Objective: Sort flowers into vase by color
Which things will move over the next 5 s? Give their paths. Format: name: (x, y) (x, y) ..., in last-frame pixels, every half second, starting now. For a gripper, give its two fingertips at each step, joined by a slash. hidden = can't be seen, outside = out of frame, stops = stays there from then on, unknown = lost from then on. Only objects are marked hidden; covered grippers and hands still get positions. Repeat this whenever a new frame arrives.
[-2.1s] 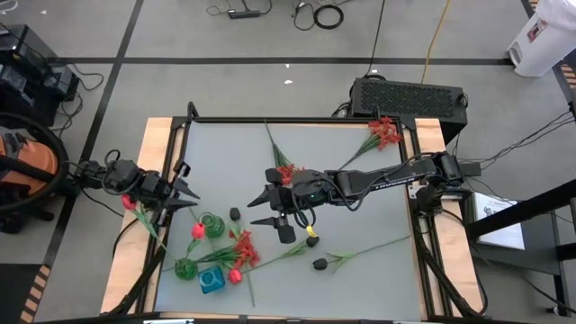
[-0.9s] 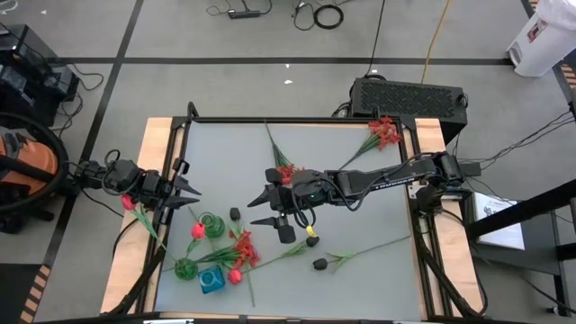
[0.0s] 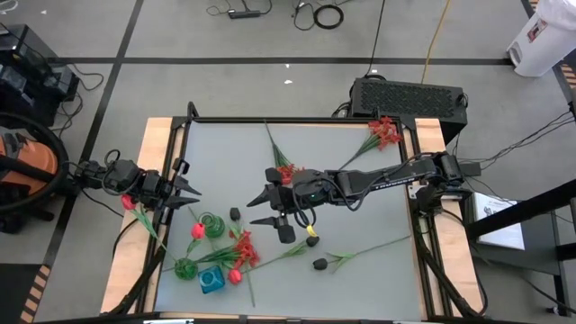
robot's left gripper: (200, 196)/(198, 201) (200, 196)/(199, 201) (200, 196)/(198, 201) (200, 196)/(198, 201) (200, 196)/(199, 201) (200, 196)/(198, 201) (200, 195)/(198, 201) (196, 170)/(195, 175) (204, 162)/(204, 168) (220, 160)/(221, 166) (222, 156)/(222, 161)
robot's right gripper: (250, 222)/(247, 206) (252, 222)/(251, 208) (239, 233)/(237, 219) (234, 249)/(233, 236) (233, 250)/(231, 236) (238, 244)/(236, 230) stops

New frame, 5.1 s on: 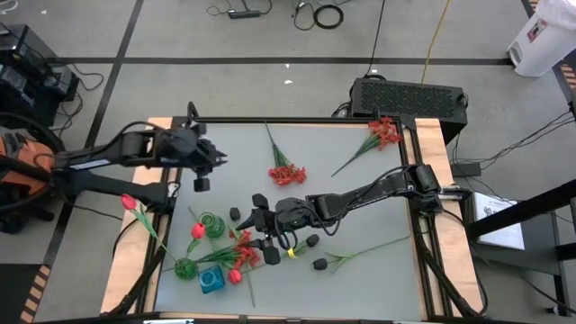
robot's left gripper: (225, 156)/(225, 161) (225, 174)/(224, 179) (228, 189)/(227, 193) (227, 205)/(225, 210) (234, 212)/(232, 217) (236, 212)/(234, 217) (235, 212)/(234, 217) (233, 219)/(231, 223) (234, 225)/(231, 233) (232, 232)/(228, 243) (230, 236)/(229, 247)
robot's right gripper: (238, 244)/(236, 230) (238, 245)/(236, 230) (238, 244)/(236, 230) (238, 245)/(236, 230) (238, 245)/(236, 230) (238, 244)/(236, 230) (239, 243)/(237, 229) (275, 243)/(272, 229) (303, 215)/(302, 202) (312, 214)/(314, 202) (315, 215)/(318, 203)

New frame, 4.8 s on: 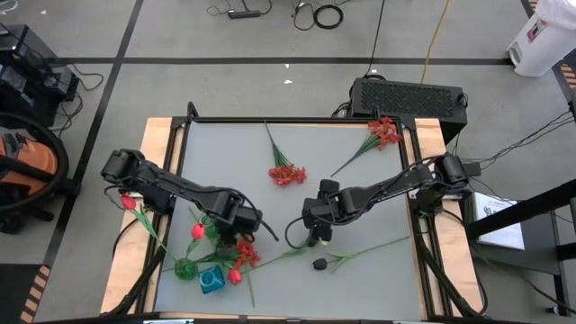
red flower bunch: (227, 254) (227, 254) (225, 254) (225, 256) (225, 257) (226, 257) (231, 258) (242, 241) (255, 227) (263, 214) (220, 194)
black tulip: (242, 249) (242, 249) (241, 250) (240, 252) (241, 252) (243, 253) (249, 255) (253, 254) stops
robot's left gripper: (230, 235)/(229, 246) (231, 242)/(230, 253) (228, 245)/(229, 256) (224, 247)/(224, 257) (225, 254)/(225, 257) (228, 256)/(228, 258) (234, 258)/(234, 260) (245, 238)/(245, 240) (259, 224)/(258, 226) (265, 209)/(265, 211) (223, 167)/(223, 170)
robot's right gripper: (315, 215)/(317, 203) (315, 215)/(317, 203) (315, 215)/(317, 203) (314, 215)/(316, 203) (308, 216)/(311, 204) (304, 216)/(307, 205) (298, 222)/(301, 210) (296, 230)/(299, 218) (294, 233)/(296, 221) (294, 233)/(296, 220) (289, 230)/(292, 217)

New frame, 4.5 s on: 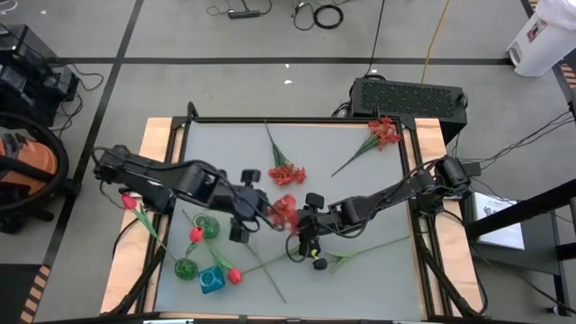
red flower bunch: (263, 214) (220, 194) (178, 174) (164, 171) (169, 177) (172, 179) (177, 180) (185, 185) (189, 185) (196, 188) (206, 196)
robot's left gripper: (265, 209)/(265, 211) (223, 167)/(223, 170) (169, 158)/(169, 161) (154, 161)/(154, 164) (168, 173)/(167, 176) (180, 182)/(179, 185) (179, 180)/(178, 183) (190, 187)/(189, 190) (191, 187)/(190, 190) (198, 188)/(197, 190) (209, 195)/(208, 197)

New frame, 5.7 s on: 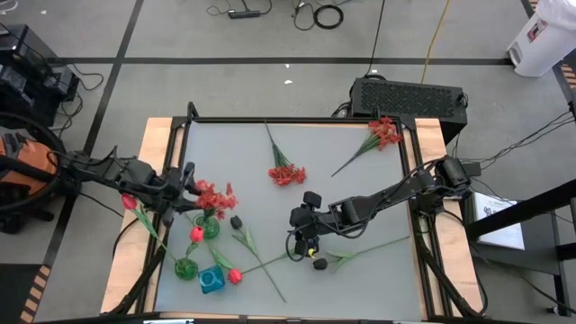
red flower bunch: (212, 206) (206, 206) (200, 205) stops
robot's left gripper: (212, 198)/(209, 208) (197, 194)/(193, 204) (191, 198)/(188, 207) (189, 195)/(186, 204) (175, 189)/(171, 199) (177, 175)/(175, 185) (172, 151)/(175, 161) (176, 156)/(178, 166) stops

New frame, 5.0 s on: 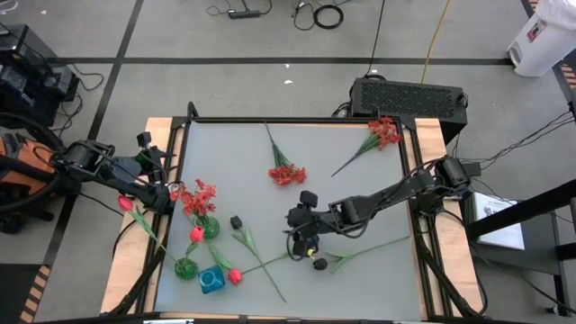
robot's right gripper: (285, 231)/(287, 218) (270, 231)/(272, 218) (267, 220)/(271, 208) (280, 180)/(289, 173) (335, 152)/(347, 150) (360, 146)/(372, 147) (365, 143)/(377, 146) (359, 155)/(369, 160) (360, 146)/(369, 152) stops

